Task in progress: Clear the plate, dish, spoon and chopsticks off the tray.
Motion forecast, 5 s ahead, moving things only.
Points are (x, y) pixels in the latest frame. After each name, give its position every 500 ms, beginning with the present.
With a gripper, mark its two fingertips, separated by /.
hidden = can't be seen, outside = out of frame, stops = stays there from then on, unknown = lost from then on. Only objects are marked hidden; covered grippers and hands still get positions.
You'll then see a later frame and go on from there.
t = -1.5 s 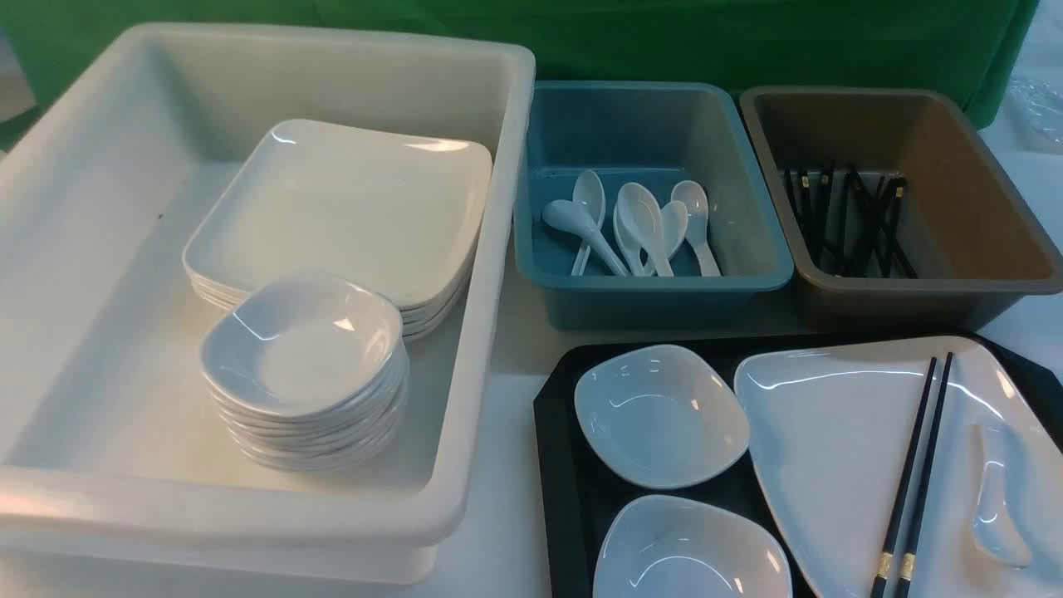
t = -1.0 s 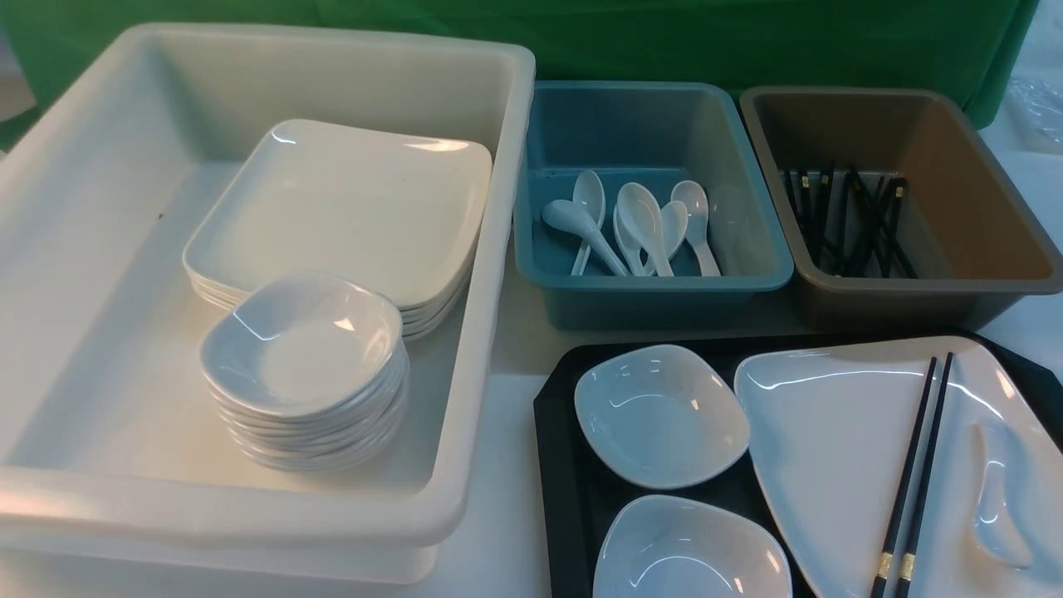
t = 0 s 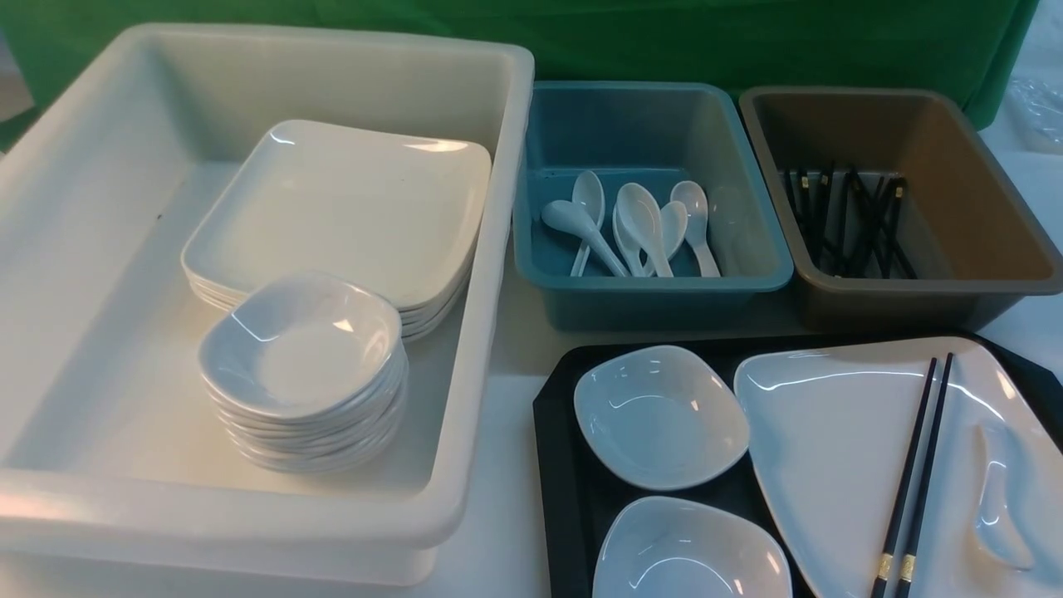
white soup spoon: (998, 497) (998, 497) (998, 497) (998, 497) (998, 497) (1017, 502) (934, 401) (780, 227) (688, 123) hidden hidden
robot's left gripper: outside outside (247, 323)/(250, 324) (673, 385)/(676, 388) (870, 449)/(872, 452) (891, 408)/(893, 411) (845, 340)/(848, 342) (600, 45)/(603, 46) (536, 106)/(539, 107) (552, 157)/(555, 158) (764, 416)/(766, 419)
robot's right gripper: outside outside outside outside (1021, 456)/outside (980, 476)/(1029, 489) (1008, 427)/(1032, 434) (796, 108)/(813, 113) (641, 121)/(665, 126) (779, 165)/(791, 165) (948, 396)/(1002, 397)

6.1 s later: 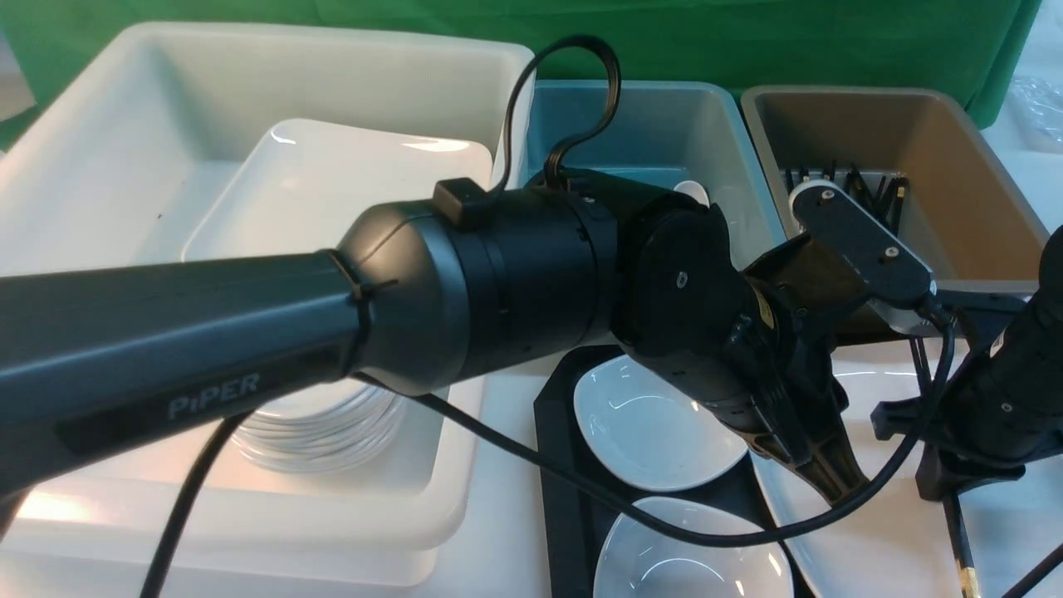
pair of black chopsticks: (945, 478) (982, 475) (968, 475) (948, 343) (927, 212) (905, 156) (879, 213) stops
small white dish: (691, 565) (691, 565) (691, 565) (691, 565) (691, 565) (691, 565) (691, 565) (691, 565) (690, 566) (689, 568) (696, 544)
robot's left gripper: (823, 429)/(825, 432) (822, 429)/(825, 431) (832, 404)/(834, 407) (857, 219)/(861, 221) (692, 146)/(695, 147) (676, 199)/(679, 200) (640, 298)/(643, 300) (656, 426)/(658, 428) (644, 484)/(663, 503) (614, 518)/(657, 554) (625, 542)/(647, 559)
robot's right gripper: (923, 491)/(932, 492) (950, 472)/(959, 473) (935, 489)/(944, 490) (950, 294)/(959, 295) (888, 142)/(895, 144) (886, 129)/(896, 134) (906, 72)/(918, 78) (979, 105)/(983, 105) (1059, 434)/outside (1019, 534)/(1022, 531) (1007, 534)/(1010, 530)

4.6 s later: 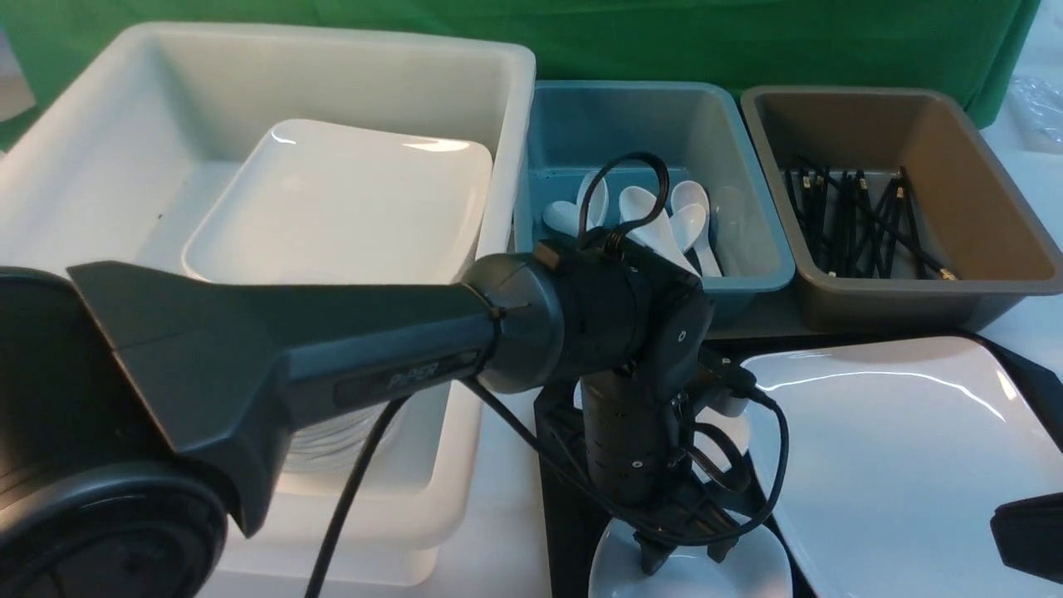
small white dish: (689, 568) (698, 537) (706, 507) (493, 317) (308, 249) (275, 326) (291, 338) (301, 341) hidden (301, 341) (301, 341)
robot's left gripper: (616, 524)/(657, 557) (627, 538)/(645, 551) (653, 433)/(658, 436) (455, 184)/(460, 185) (190, 266)/(194, 264) (186, 325)/(203, 316) (83, 228)/(149, 213) (591, 327)/(591, 327) (667, 417)/(696, 454) (642, 439)/(686, 502) (651, 465)/(676, 503)
robot's right gripper: (1010, 534)/(1013, 531) (1007, 534)/(1010, 530) (1007, 514)/(1010, 510) (906, 315)/(907, 312) (557, 288)/(558, 284) (493, 280)/(495, 277) (647, 253)/(649, 249) (1049, 337)/(1052, 335) outside (1053, 476)/(1056, 475) (927, 462)/(929, 461)

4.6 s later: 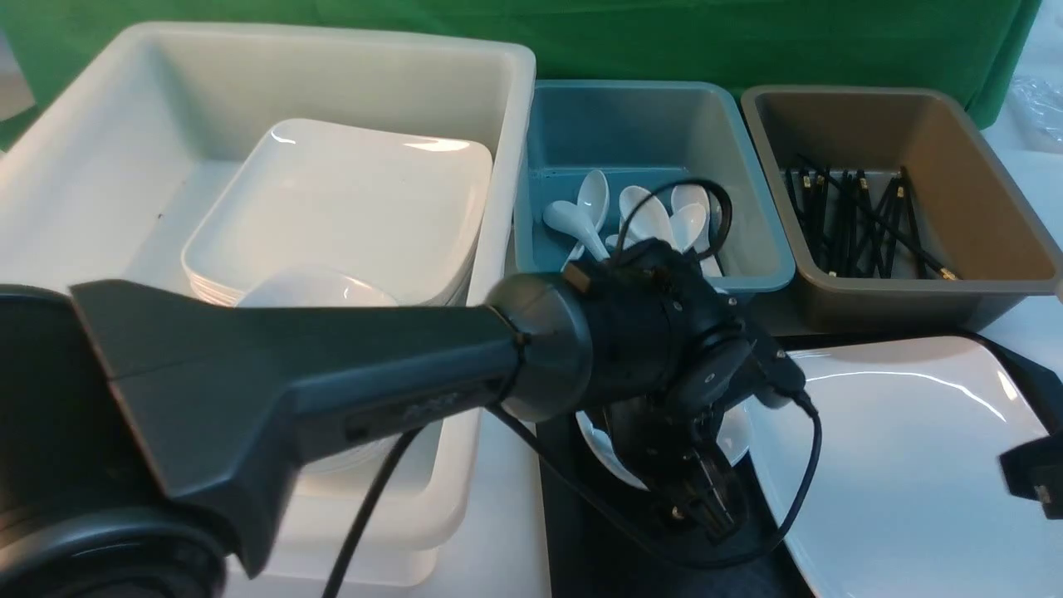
small white dish: (661, 417) (650, 408) (640, 399) (585, 149) (266, 236) (299, 324) stops
robot's left gripper: (641, 447)/(683, 509) (668, 462)/(680, 480) (695, 424)/(697, 428) (635, 160)/(638, 164) (336, 219)/(340, 221) (351, 321)/(361, 328) (362, 238)/(436, 272) (715, 292)/(718, 293) (733, 367)/(791, 392) (728, 375)/(793, 400) (758, 387)/(787, 397)
robot's right gripper: (1018, 473)/(1021, 472) (926, 461)/(929, 460) (934, 450)/(937, 449) (968, 327)/(971, 325) (667, 277)/(669, 276) (611, 289)/(613, 287) (826, 211)/(830, 209) outside outside outside outside

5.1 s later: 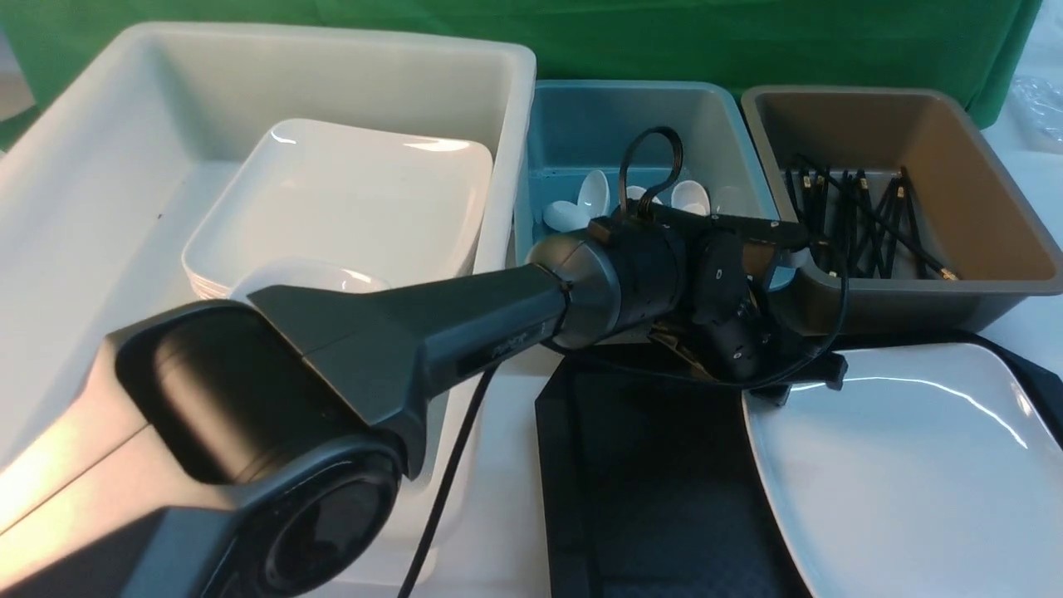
white square plate: (922, 487) (892, 475) (824, 414) (704, 151) (442, 65) (311, 96) (318, 155) (337, 184) (337, 199) (337, 215) (337, 218)
robot's left gripper: (762, 387)/(787, 395) (766, 335)/(775, 339) (765, 232)/(770, 235) outside outside (114, 85)/(117, 81) (183, 167)/(185, 164) (172, 238)/(208, 211) (134, 154)/(164, 145) (343, 134)/(343, 135) (158, 374)/(159, 374)
robot's right gripper: outside outside outside outside (725, 10)/(728, 9) (508, 20)/(512, 19) (484, 65)/(487, 64) (488, 75)/(491, 74) (510, 78)/(514, 77) outside outside

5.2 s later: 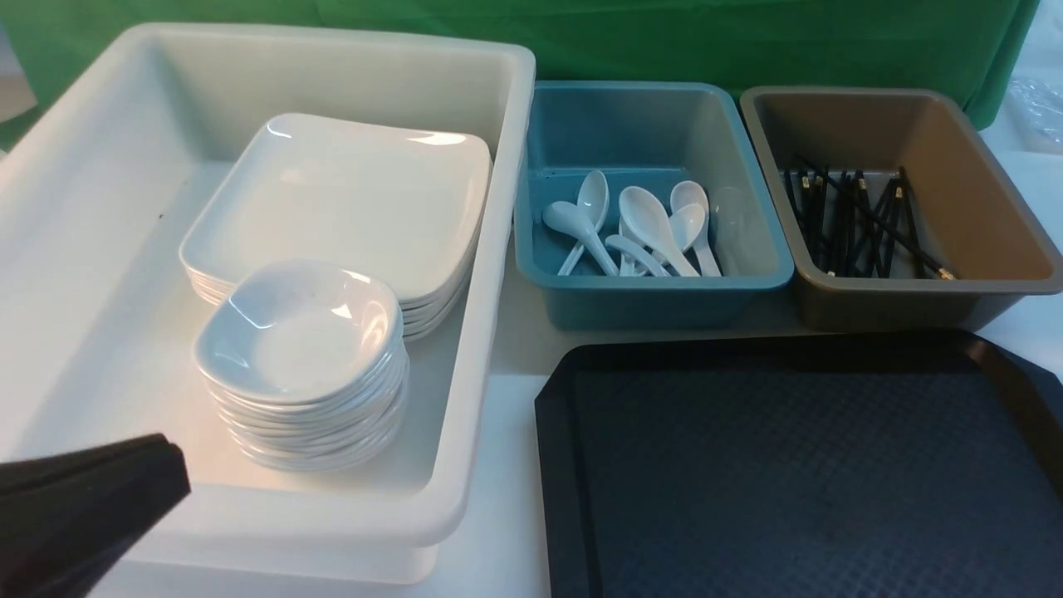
robot's left gripper: (168, 458)/(168, 458) (150, 419)/(150, 419) (142, 417)/(142, 418) (12, 418)/(13, 418) outside (1, 524)/(1, 524) stops

